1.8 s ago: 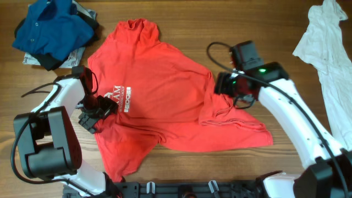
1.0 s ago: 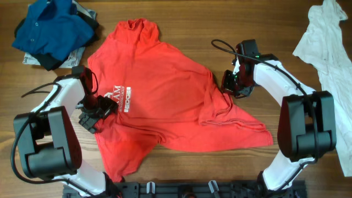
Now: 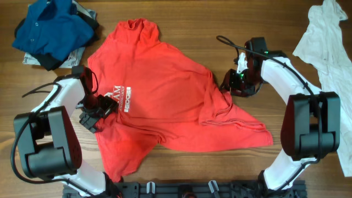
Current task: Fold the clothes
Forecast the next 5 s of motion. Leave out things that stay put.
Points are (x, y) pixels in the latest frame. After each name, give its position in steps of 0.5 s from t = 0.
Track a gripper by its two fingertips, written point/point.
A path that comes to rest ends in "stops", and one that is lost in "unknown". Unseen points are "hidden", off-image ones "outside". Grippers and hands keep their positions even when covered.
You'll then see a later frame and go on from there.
red t-shirt: (161, 101) (161, 101) (162, 101) (162, 101) (162, 101) (162, 101) (167, 99) (176, 97) (176, 97) (176, 97) (181, 98)
robot's left gripper: (102, 131)/(117, 115) (102, 131)/(117, 115) (102, 131)/(117, 114) (102, 131)/(118, 114) (102, 131)/(118, 114) (102, 131)/(118, 114) (102, 131)/(118, 114) (102, 129)/(117, 112) (113, 111)/(127, 102) (127, 119)/(141, 112) (123, 118)/(141, 109)
robot's right gripper: (220, 89)/(231, 93) (223, 89)/(223, 89) (274, 54)/(274, 54) (232, 74)/(243, 82) (234, 71)/(244, 78) (231, 72)/(240, 78) (253, 61)/(253, 62) (281, 42)/(297, 58) (245, 67)/(254, 71) (230, 112)/(235, 114) (254, 116)/(258, 119)

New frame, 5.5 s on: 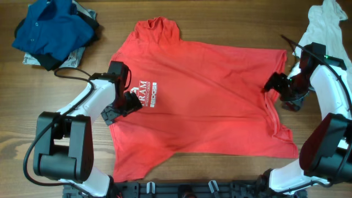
red t-shirt: (192, 100) (192, 100) (193, 100) (193, 100) (195, 100) (197, 101) (200, 102) stops
robot's left gripper: (115, 121)/(136, 111) (115, 121)/(137, 110) (115, 121)/(137, 110) (114, 122)/(137, 111) (114, 122)/(137, 111) (114, 124)/(137, 112) (114, 123)/(137, 112) (112, 121)/(135, 108) (103, 145)/(130, 129) (120, 158)/(143, 144) (115, 166)/(137, 153)
robot's right gripper: (262, 92)/(280, 105) (259, 97)/(264, 99) (272, 107)/(272, 107) (287, 105)/(287, 105) (268, 72)/(270, 74) (274, 81)/(275, 82) (304, 85)/(304, 86) (272, 92)/(289, 105) (261, 102)/(277, 116) (254, 99)/(268, 110) (255, 100)/(272, 112)

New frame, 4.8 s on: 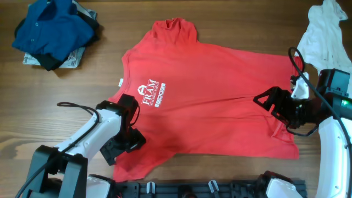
red t-shirt: (200, 102) (200, 102) (200, 102) (200, 102) (200, 102) (200, 101) (200, 101) (200, 101) (199, 101) (205, 90) (208, 81)
robot's left gripper: (116, 164)/(138, 150) (117, 163)/(138, 151) (116, 166)/(139, 151) (116, 166)/(139, 151) (116, 166)/(139, 151) (116, 166)/(139, 151) (121, 157)/(134, 147) (116, 161)/(136, 147) (132, 159)/(132, 159) (137, 106)/(138, 106) (134, 85)/(134, 85)
robot's right gripper: (256, 99)/(272, 111) (259, 100)/(276, 114) (273, 123)/(285, 148) (293, 133)/(296, 161) (288, 138)/(287, 164) (292, 149)/(292, 149) (290, 139)/(290, 140) (288, 137)/(288, 137) (286, 135)/(286, 136) (297, 140)/(297, 140) (303, 134)/(303, 134)

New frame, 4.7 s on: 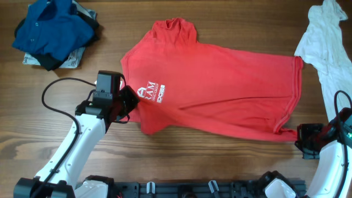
red t-shirt: (207, 85) (209, 78) stops
robot's left gripper: (136, 100)/(136, 100) (135, 75)/(136, 74) (128, 76)/(131, 74) (118, 91)/(130, 82) (137, 96)/(138, 96) (138, 98)/(139, 97) (140, 89)/(141, 88) (138, 94)/(145, 90) (184, 104)/(184, 104) (183, 96)/(183, 96) (175, 86)/(176, 86)
robot's right gripper: (299, 138)/(299, 139) (304, 131)/(304, 131) (294, 107)/(294, 109) (284, 103)/(295, 127) (259, 112)/(261, 114) (251, 104)/(253, 107) (254, 92)/(256, 96) (258, 65)/(271, 80) (224, 89)/(230, 93) (224, 92)/(230, 96) (225, 95)/(231, 100)

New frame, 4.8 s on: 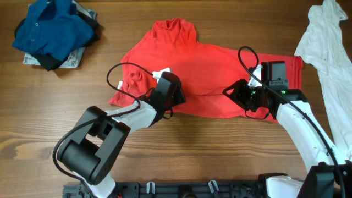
red t-shirt: (207, 77) (207, 77) (208, 77) (204, 79) (192, 81) (186, 82) (186, 82) (186, 82) (189, 83) stops
robot's left gripper: (181, 93)/(182, 92) (171, 85)/(172, 85) (146, 92)/(146, 92) (143, 91)/(143, 91) (118, 96)/(118, 96) (94, 106)/(94, 106) (95, 105)/(96, 105) (99, 110)/(100, 108) (99, 111)/(100, 108) (116, 100)/(116, 100) (144, 95)/(154, 91)
robot's right gripper: (224, 92)/(230, 97) (227, 99)/(234, 103) (241, 114)/(242, 115) (257, 116)/(259, 118) (280, 106)/(284, 111) (266, 96)/(277, 107) (277, 103)/(277, 103) (270, 105)/(279, 118) (284, 108)/(291, 116) (265, 100)/(265, 100) (232, 86)/(244, 92)

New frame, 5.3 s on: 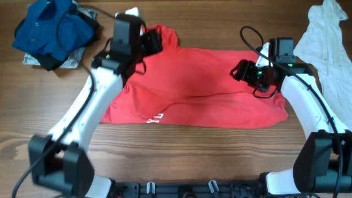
red t-shirt: (191, 84) (191, 84) (191, 84) (191, 84) (191, 84) (192, 84) (193, 86) (194, 90) (190, 93) stops
robot's left gripper: (147, 39)/(162, 35) (162, 27)/(174, 23) (166, 34)/(173, 31) (169, 36)/(169, 36) (168, 39)/(168, 39) (168, 39)/(168, 39) (165, 45)/(165, 45) (144, 60)/(144, 60) (127, 71)/(129, 70) (126, 55)/(147, 45) (131, 60)/(144, 55)
robot's right gripper: (232, 73)/(247, 81) (230, 81)/(246, 89) (230, 83)/(246, 91) (280, 25)/(295, 35) (275, 49)/(290, 55) (269, 51)/(279, 53) (276, 57)/(276, 57) (276, 65)/(276, 65) (282, 67)/(282, 67) (257, 62)/(272, 72) (259, 68)/(268, 76)

